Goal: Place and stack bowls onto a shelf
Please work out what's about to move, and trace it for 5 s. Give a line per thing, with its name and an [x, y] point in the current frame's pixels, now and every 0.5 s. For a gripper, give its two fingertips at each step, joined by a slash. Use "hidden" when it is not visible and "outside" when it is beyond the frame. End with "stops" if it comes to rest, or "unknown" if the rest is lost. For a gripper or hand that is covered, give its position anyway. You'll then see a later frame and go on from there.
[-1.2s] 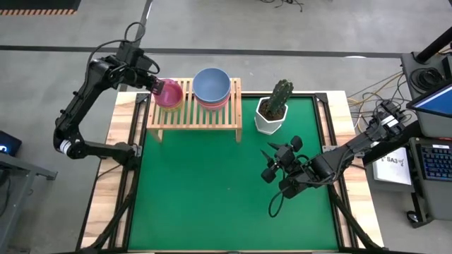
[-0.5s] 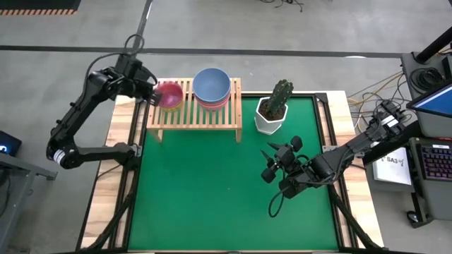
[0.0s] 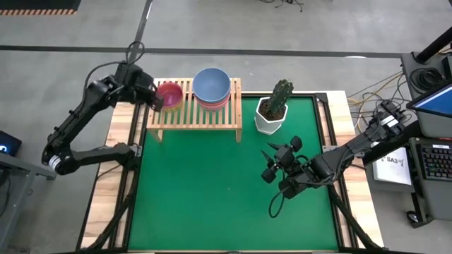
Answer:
robot's left gripper: [159, 96]/[159, 96] [184, 129]/[184, 129] [181, 156]/[181, 156] [176, 155]/[176, 155] [176, 152]/[176, 152] [177, 158]/[177, 158] stops
robot's right gripper: [261, 150]/[267, 144] [250, 171]/[252, 163] [255, 168]/[255, 160] [273, 159]/[272, 151] [285, 153]/[285, 145] [293, 153]/[292, 145] [290, 167]/[288, 160] stops

